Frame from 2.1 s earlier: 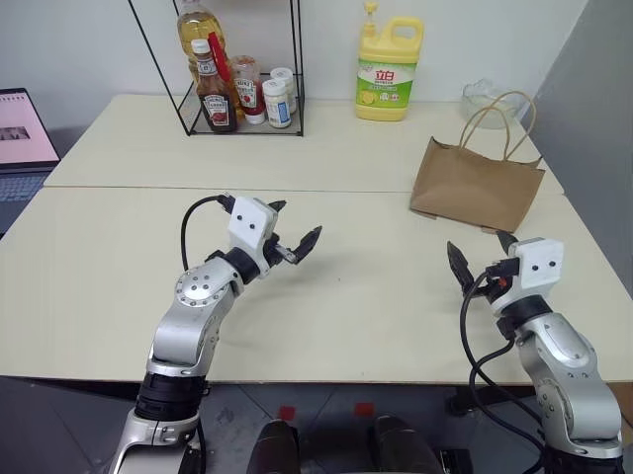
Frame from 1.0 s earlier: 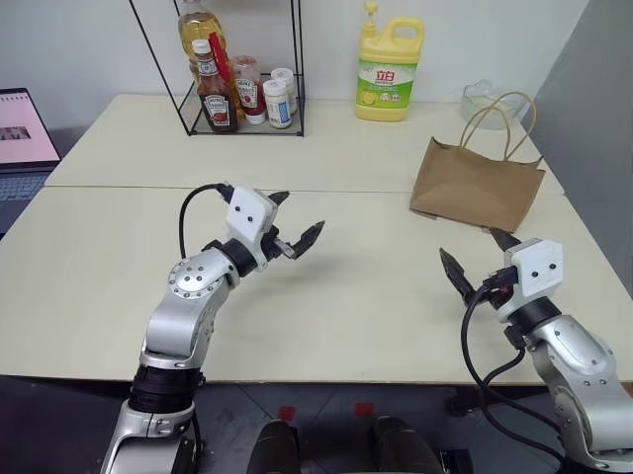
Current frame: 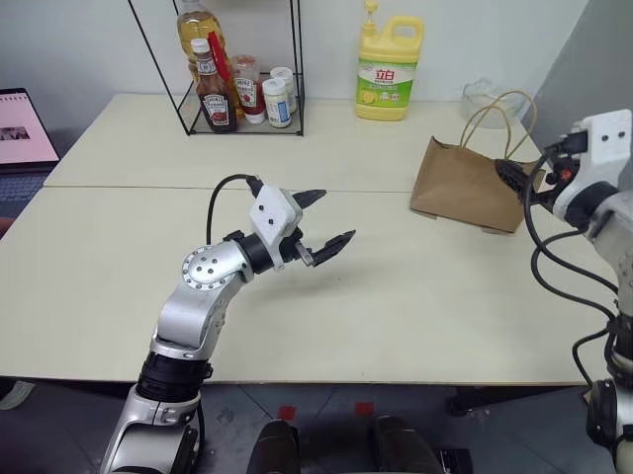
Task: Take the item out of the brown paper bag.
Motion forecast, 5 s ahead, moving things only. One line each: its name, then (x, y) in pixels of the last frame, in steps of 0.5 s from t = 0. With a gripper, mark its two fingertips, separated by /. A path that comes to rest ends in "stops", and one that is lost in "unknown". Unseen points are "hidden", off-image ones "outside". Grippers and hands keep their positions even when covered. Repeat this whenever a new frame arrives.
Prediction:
brown paper bag: (477, 183) (477, 183) (477, 183) (476, 183) (471, 183) (452, 178) (411, 167) (353, 166) (339, 166) (312, 169) (321, 177)
left gripper: (327, 192)/(356, 231) (327, 198)/(354, 238) (332, 200)/(358, 241) (335, 203)/(359, 244) (324, 202)/(349, 242) (297, 207)/(325, 242) (268, 222)/(298, 254) (254, 230)/(285, 260) (244, 228)/(277, 255) stops
right gripper: (494, 160)/(541, 154) (487, 159)/(529, 146) (484, 145)/(520, 134) (487, 129)/(511, 122) (481, 117)/(487, 113) (447, 103)/(451, 99) (404, 78)/(407, 73) (335, 76)/(337, 72) (306, 82)/(309, 78) (286, 77)/(289, 73) (292, 97)/(295, 93)

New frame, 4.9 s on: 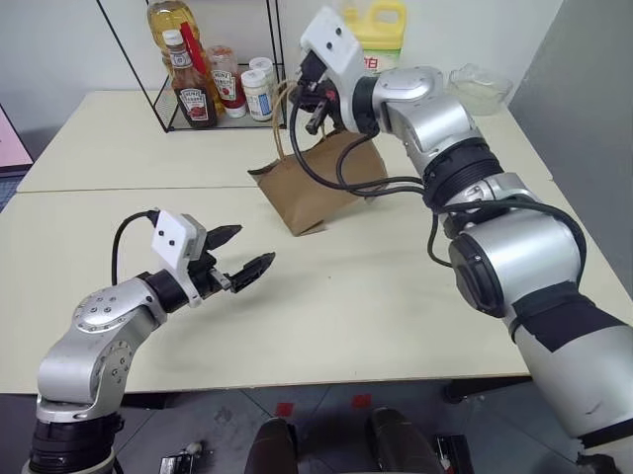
brown paper bag: (319, 176) (326, 182) (336, 189) (336, 189) (336, 189) (340, 188) (348, 187) (357, 187) (359, 194) (362, 218) (363, 255)
left gripper: (242, 226)/(275, 253) (245, 222)/(278, 249) (250, 222)/(282, 249) (250, 213)/(284, 243) (240, 194)/(279, 227) (236, 173)/(273, 201) (254, 148)/(277, 164) (271, 122)/(280, 127) (297, 161)/(301, 165) (305, 205)/(307, 210) (305, 256)/(304, 263)
right gripper: (289, 96)/(292, 92) (305, 103)/(309, 99) (332, 129)/(343, 112) (361, 161)/(383, 120) (371, 185)/(395, 148) (371, 202)/(400, 165) (373, 219)/(407, 186) (374, 237)/(414, 206) (394, 257)/(432, 224) (403, 281)/(437, 242) (404, 301)/(433, 259)

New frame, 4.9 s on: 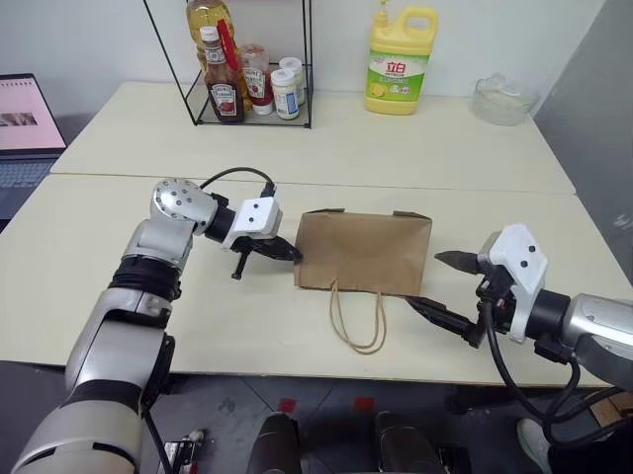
brown paper bag: (363, 255) (363, 255) (363, 255) (363, 255) (363, 254) (364, 251) (363, 250) (363, 251) (364, 249) (367, 246) (371, 243)
left gripper: (301, 254)/(303, 259) (321, 264)/(312, 282) (342, 276)/(329, 296) (363, 288)/(347, 309) (373, 297)/(363, 310) (374, 286)/(373, 291) (377, 286)/(375, 290) (379, 284)/(377, 289) (377, 272)/(375, 277) (386, 227)/(384, 232) (392, 174)/(391, 178)
right gripper: (405, 297)/(434, 256) (402, 314)/(429, 270) (397, 325)/(424, 279) (392, 336)/(418, 289) (391, 350)/(414, 299) (397, 382)/(402, 322) (377, 367)/(370, 314) (353, 352)/(347, 316) (349, 345)/(347, 336) stops

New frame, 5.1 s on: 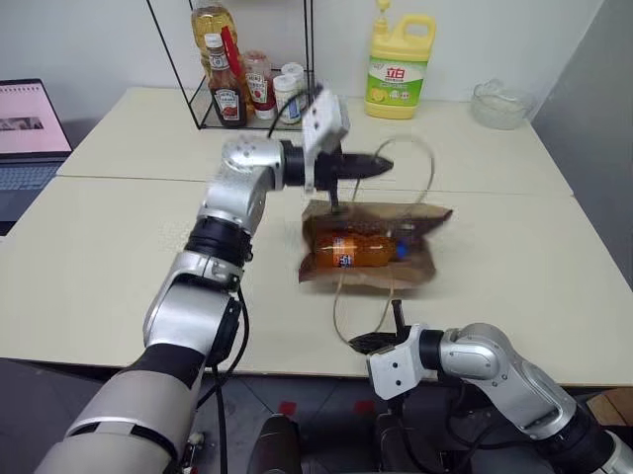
left gripper: (394, 163)/(393, 167) (405, 160)/(404, 164) (405, 185)/(404, 189) (405, 186)/(404, 190) (404, 179)/(402, 184) (407, 175)/(405, 179) (408, 175)/(408, 179) (408, 175)/(407, 179) (399, 176)/(398, 180) (399, 171)/(398, 175) (399, 168)/(398, 172)
right gripper: (349, 345)/(348, 341) (354, 347)/(352, 335) (377, 356)/(377, 310) (369, 297)/(375, 252) (359, 278)/(372, 242) (359, 276)/(366, 235) (351, 273)/(356, 235) (354, 271)/(357, 239) (356, 272)/(357, 239) (364, 265)/(363, 231) (367, 265)/(368, 225)

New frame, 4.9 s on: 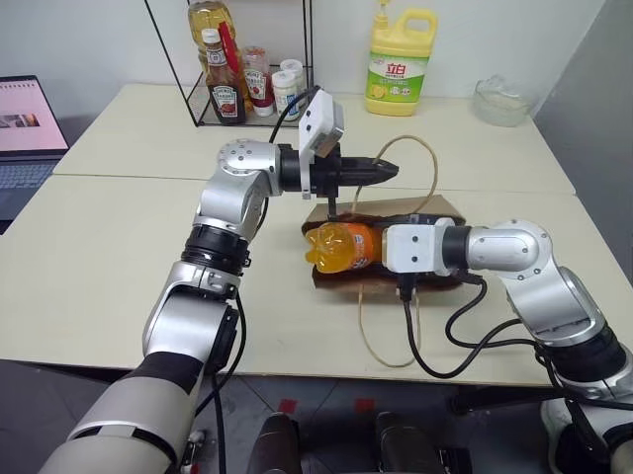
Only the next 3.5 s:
brown paper bag: (384, 244) (385, 241) (387, 238) (388, 237) (384, 236) (385, 236) (386, 233) (389, 219)
orange soda bottle: (357, 246) (361, 246) (397, 194) (490, 195) (518, 244) (490, 258) (489, 250) (491, 249)
left gripper: (400, 168)/(399, 172) (399, 167)/(398, 171) (395, 163)/(394, 167) (395, 161)/(394, 165) (396, 160)/(395, 164) (396, 162)/(395, 166) (388, 159)/(387, 164) (382, 145)/(387, 158)
right gripper: (367, 265)/(367, 226) (368, 268)/(371, 220) (404, 228)/(415, 169) (490, 224)/(507, 177) (518, 262)/(531, 228) (498, 276)/(513, 234) (465, 264)/(486, 211) (454, 254)/(480, 197)

